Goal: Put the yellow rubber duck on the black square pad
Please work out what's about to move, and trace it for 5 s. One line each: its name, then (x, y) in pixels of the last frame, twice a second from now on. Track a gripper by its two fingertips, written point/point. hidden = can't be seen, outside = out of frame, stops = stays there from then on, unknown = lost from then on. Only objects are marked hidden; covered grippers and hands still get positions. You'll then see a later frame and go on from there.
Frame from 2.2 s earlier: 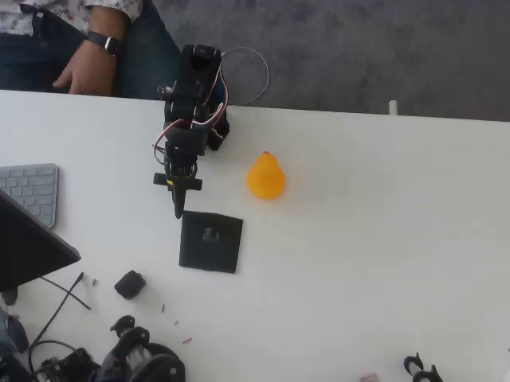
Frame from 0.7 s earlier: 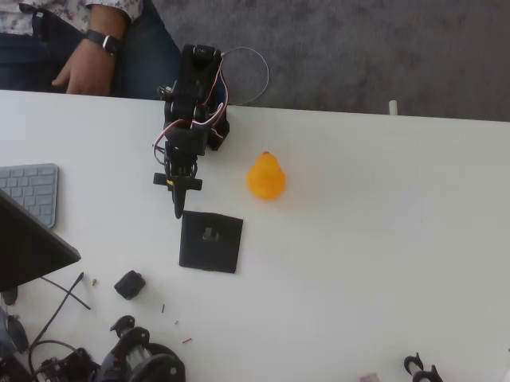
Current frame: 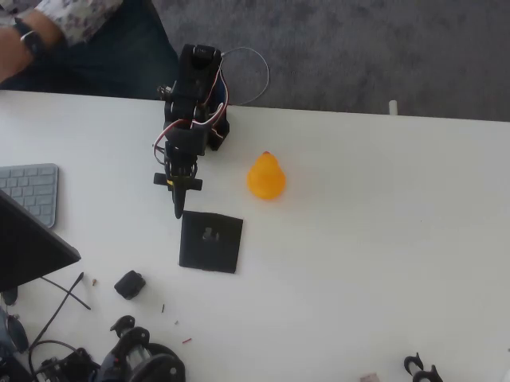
black robot gripper: (177, 216)/(178, 218) (177, 216)/(178, 218) (167, 208)/(170, 211) (165, 204)/(173, 208) (167, 203)/(180, 207) (208, 213)/(233, 215) (247, 196)/(277, 197) (256, 171)/(288, 169) (257, 162)/(288, 158) (263, 166)/(294, 161) (259, 169)/(290, 166)

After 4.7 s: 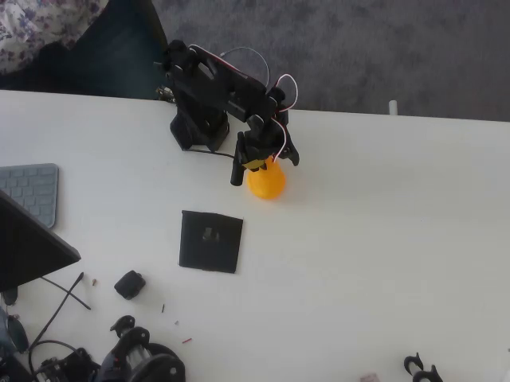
yellow rubber duck: (266, 177) (266, 177) (266, 177) (264, 177) (263, 177) (261, 177) (274, 183) (276, 201) (219, 227) (184, 237) (201, 235)
black robot gripper: (265, 169)/(296, 165) (256, 169)/(287, 167) (251, 170)/(281, 169) (251, 171)/(280, 170) (250, 173)/(279, 171) (251, 173)/(273, 172) (262, 178)/(284, 176) (262, 194)/(286, 193) (208, 216)/(228, 222) (176, 226)/(193, 237) (194, 225)/(210, 236)

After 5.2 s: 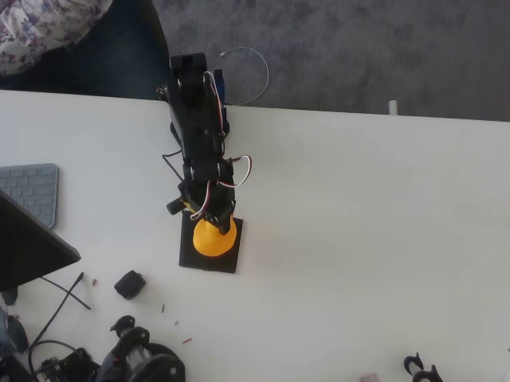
black robot gripper: (209, 224)/(224, 234) (209, 225)/(224, 234) (208, 228)/(223, 238) (208, 228)/(236, 248) (194, 220)/(218, 239) (172, 209)/(179, 218) (134, 220)/(134, 223) (136, 226)/(135, 228) (150, 215)/(149, 216) (166, 215)/(166, 217) (182, 218)/(183, 220)

